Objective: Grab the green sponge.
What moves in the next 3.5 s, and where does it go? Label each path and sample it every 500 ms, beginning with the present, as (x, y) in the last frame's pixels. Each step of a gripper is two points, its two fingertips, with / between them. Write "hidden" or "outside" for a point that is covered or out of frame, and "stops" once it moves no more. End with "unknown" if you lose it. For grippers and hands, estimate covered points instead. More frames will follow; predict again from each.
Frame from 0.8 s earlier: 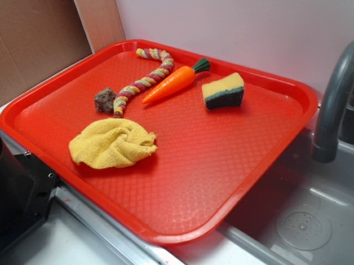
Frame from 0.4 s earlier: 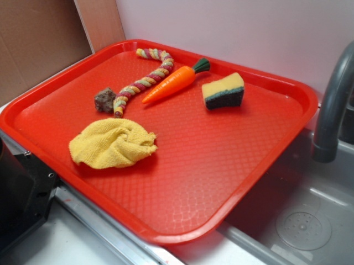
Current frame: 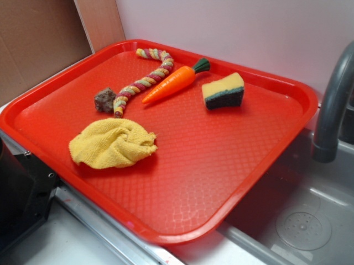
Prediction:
yellow and green sponge: (223, 92) (223, 92) (223, 92) (223, 92) (225, 91) (226, 92) (198, 61) (140, 24)
robot's right gripper: outside/(46, 6) (115, 8)/(135, 23) (174, 31)/(195, 53) (197, 61)/(216, 85) (213, 92)/(228, 118) (219, 102)/(228, 118) (191, 80)/(200, 89) (134, 34)/(146, 40)

